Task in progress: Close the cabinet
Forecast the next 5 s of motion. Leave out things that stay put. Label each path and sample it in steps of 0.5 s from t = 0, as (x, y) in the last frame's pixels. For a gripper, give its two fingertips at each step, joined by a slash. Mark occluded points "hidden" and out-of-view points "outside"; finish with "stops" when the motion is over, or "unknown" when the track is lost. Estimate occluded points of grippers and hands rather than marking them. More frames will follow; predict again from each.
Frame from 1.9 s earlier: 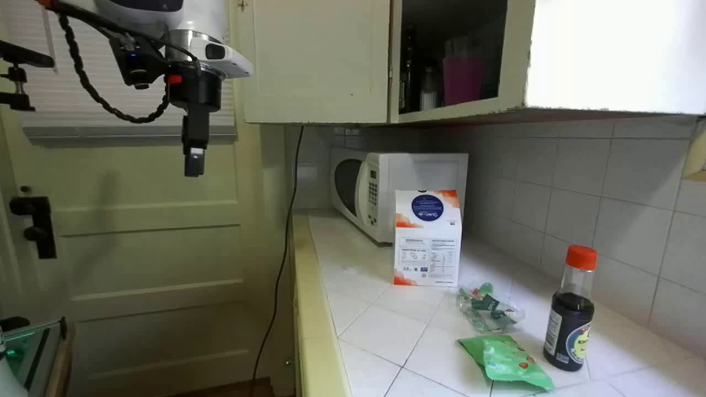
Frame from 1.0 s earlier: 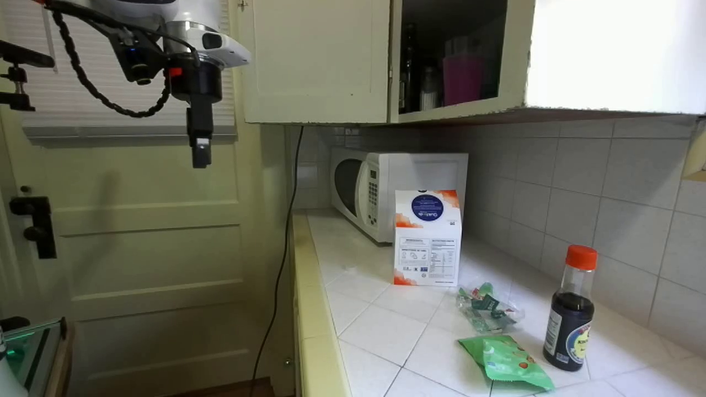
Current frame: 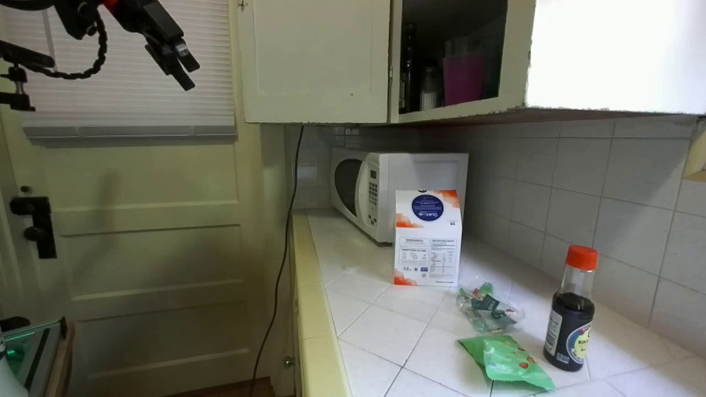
gripper: (197, 72)/(193, 90) (207, 53)/(198, 70) (208, 51)/(199, 68) (219, 42)/(206, 60) (235, 47)/(221, 64) (248, 54)/(232, 68) (253, 51)/(239, 64) (255, 50)/(246, 65) (246, 48)/(244, 65) (227, 43)/(237, 63) (216, 24)/(239, 50)

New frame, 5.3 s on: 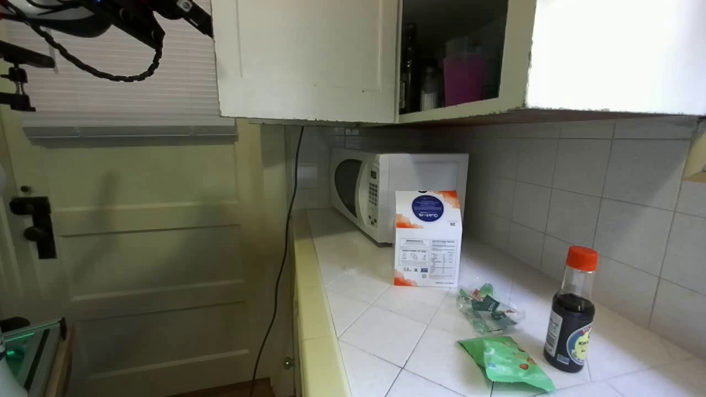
cream cabinet door: (306, 57) (322, 57) (335, 56) (341, 55) (343, 55) (360, 55) (402, 55) (426, 55) (436, 55) (445, 55) (448, 55)
gripper: (207, 19)/(237, 47) (197, 25)/(240, 50) (199, 18)/(242, 42) outside/(275, 19) outside/(291, 15) outside outside outside outside outside outside

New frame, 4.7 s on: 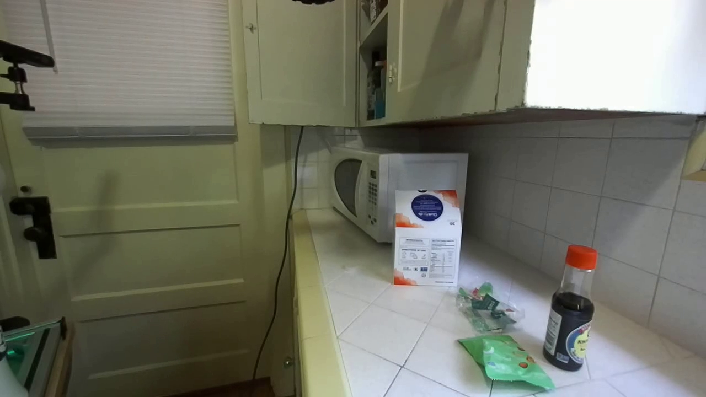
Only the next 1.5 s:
gripper: outside outside outside/(367, 18) (350, 14)/(335, 47)

